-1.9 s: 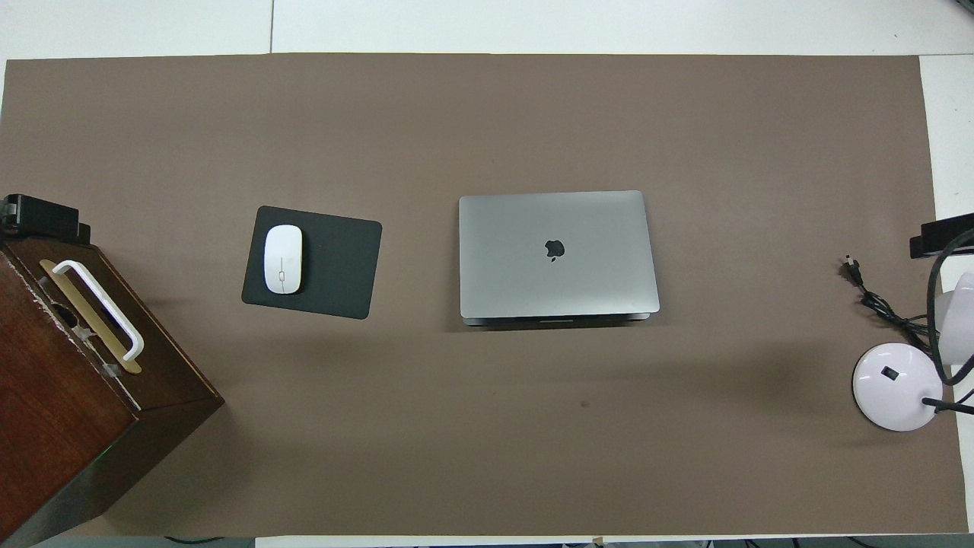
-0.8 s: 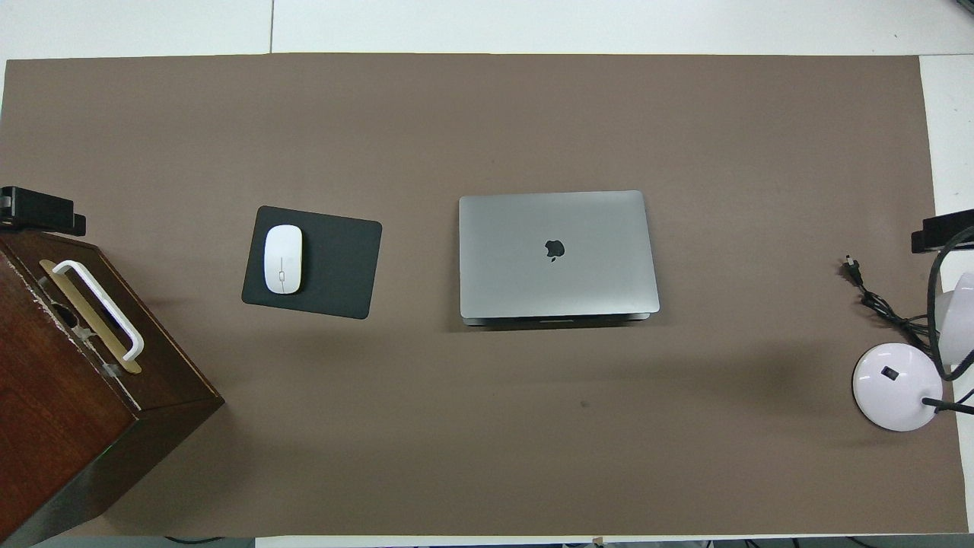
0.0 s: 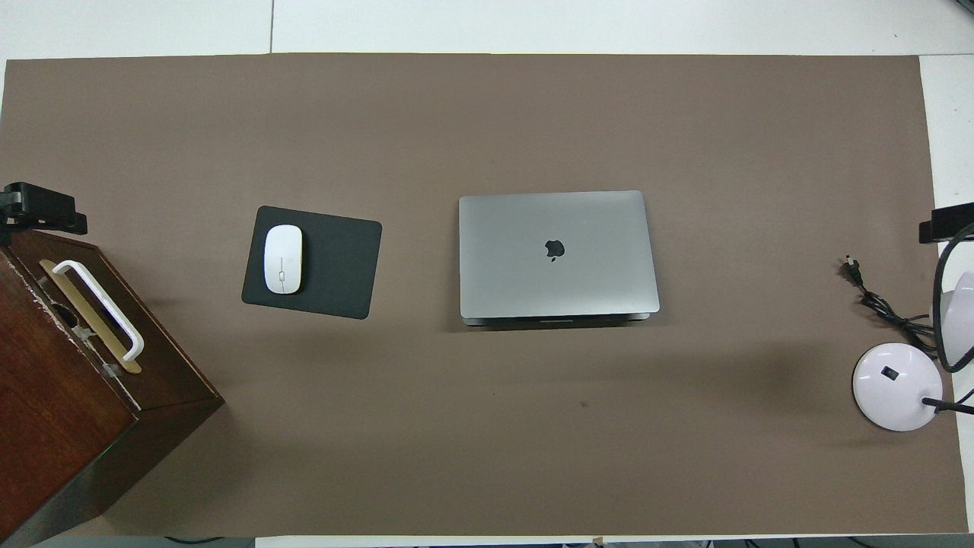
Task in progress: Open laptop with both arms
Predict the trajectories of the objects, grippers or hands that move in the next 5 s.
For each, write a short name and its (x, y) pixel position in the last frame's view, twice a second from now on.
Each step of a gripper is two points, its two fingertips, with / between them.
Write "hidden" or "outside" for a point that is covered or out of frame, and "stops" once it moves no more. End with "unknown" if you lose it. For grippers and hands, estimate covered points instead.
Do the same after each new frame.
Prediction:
robot's left gripper: (77, 222)/(2, 234) (58, 228)/(38, 231) (67, 230)/(66, 230) (126, 242)/(125, 243) (199, 268)/(198, 268) (271, 285)/(270, 285) (346, 312)/(345, 312) (402, 327)/(402, 327) (436, 338)/(436, 338) (459, 329)/(458, 329) (468, 321)/(468, 320)
robot's right gripper: outside/(929, 231) outside/(927, 230) outside/(926, 228) outside/(915, 233) outside/(912, 226) outside/(898, 226) (882, 230)/(823, 216) (762, 240)/(723, 211) (700, 271)/(670, 237) (668, 307)/(636, 278) (652, 320)/(624, 286)

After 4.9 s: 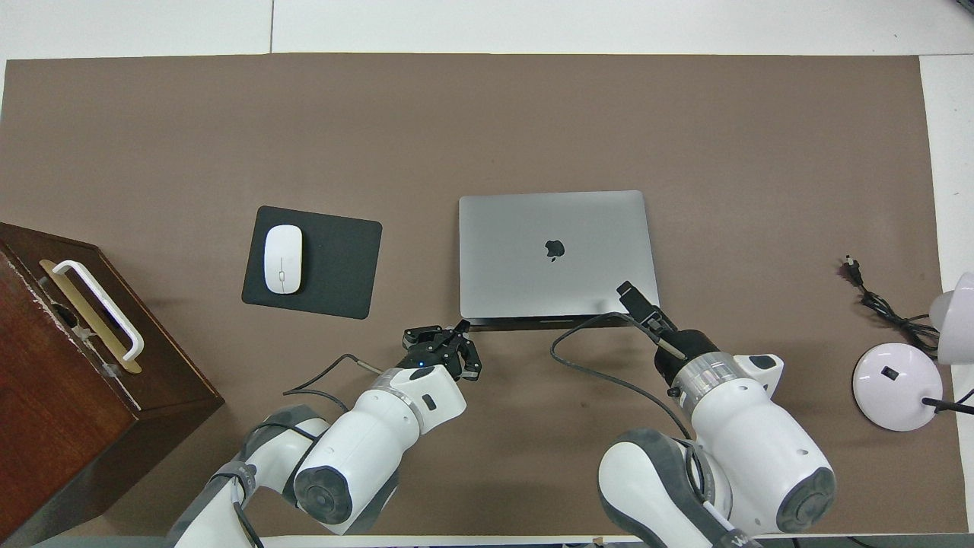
robot's left gripper: (467, 322)/(466, 322) (473, 315)/(473, 315) (477, 310)/(477, 309) stops
robot's right gripper: (654, 317)/(623, 286) (641, 325)/(621, 287) (630, 318)/(617, 276) (620, 315)/(607, 272) (613, 308)/(598, 266) (598, 311)/(583, 269) (583, 320)/(567, 279) (588, 316)/(573, 273) (583, 307)/(568, 265) (583, 304)/(569, 262) (585, 267)/(572, 223)

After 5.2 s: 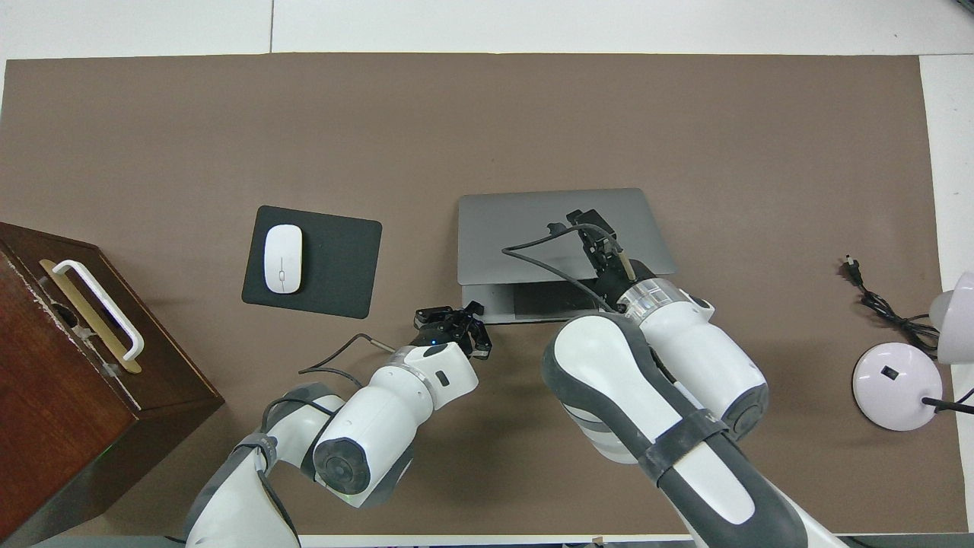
silver laptop: (558, 256) (558, 256) (557, 256) (557, 235) (557, 225) stops
robot's right gripper: (585, 258)/(573, 213) (587, 233)/(575, 187) (591, 190)/(581, 141) (600, 161)/(590, 111) (611, 147)/(601, 96) (615, 142)/(602, 92) (610, 152)/(593, 106) (620, 150)/(596, 108) (633, 143)/(600, 109) (646, 136)/(606, 108) (648, 138)/(608, 111)

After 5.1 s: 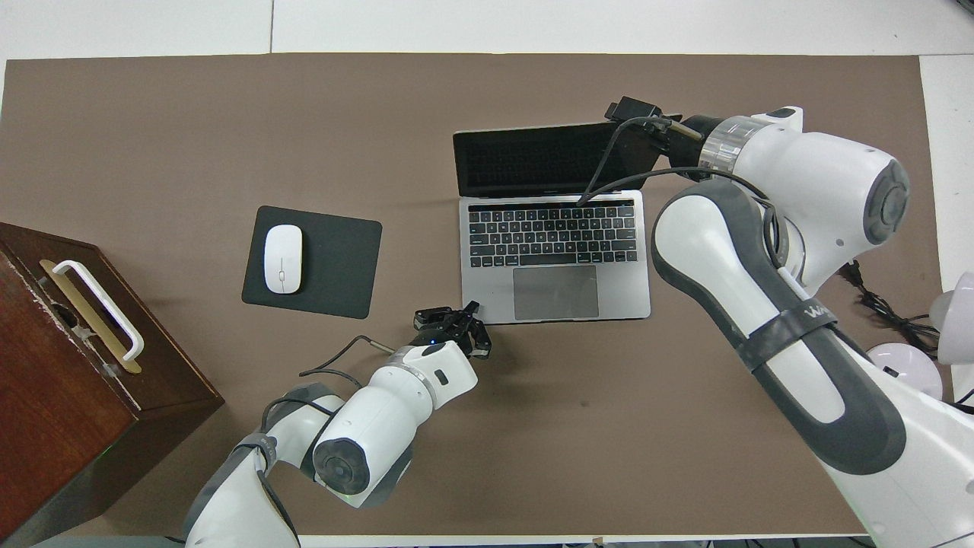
robot's left gripper: (476, 303)/(476, 303) (476, 303)/(475, 303) (476, 303)/(475, 303) (476, 303)/(475, 303) (478, 298)/(477, 298) (471, 292)/(471, 292) (444, 273)/(443, 273) (364, 270)/(358, 270) (287, 269)/(222, 272) (171, 246)/(98, 267) (68, 229)/outside
robot's right gripper: (650, 139)/(610, 111) (671, 129)/(629, 99) (704, 130)/(652, 104) (803, 157)/(735, 143) (935, 200)/(857, 191) (928, 249)/(852, 236) (914, 264)/(839, 251) (923, 256)/(845, 243) (910, 256)/(831, 245) (919, 276)/(836, 266) (956, 270)/(867, 258)

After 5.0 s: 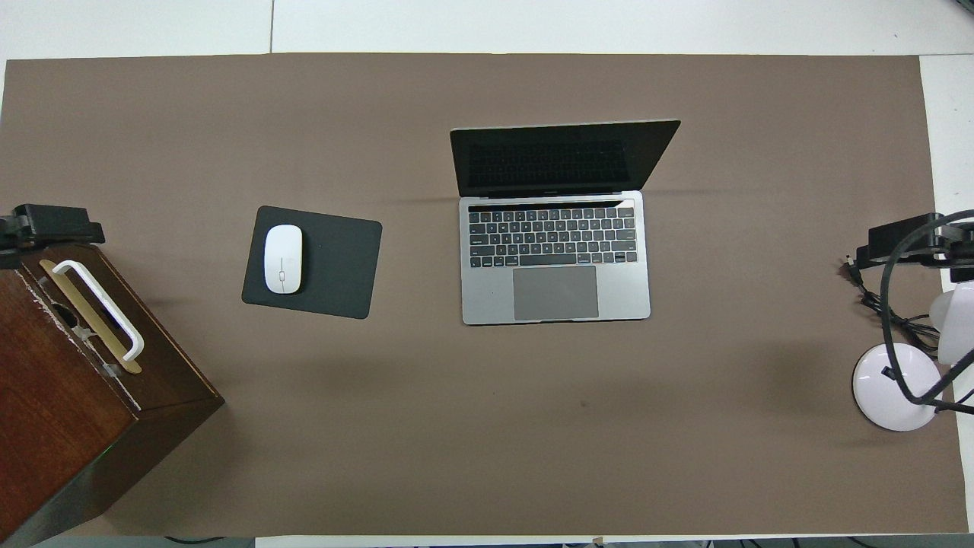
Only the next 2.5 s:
robot's left gripper: (65, 228)/outside (38, 210)/outside (80, 239)/outside (91, 245)/(10, 264) (90, 232)/(10, 244) (97, 235)/(18, 246)
robot's right gripper: (956, 270)/(868, 258) (956, 274)/(867, 262) (970, 274)/(878, 262) outside/(885, 251) stops

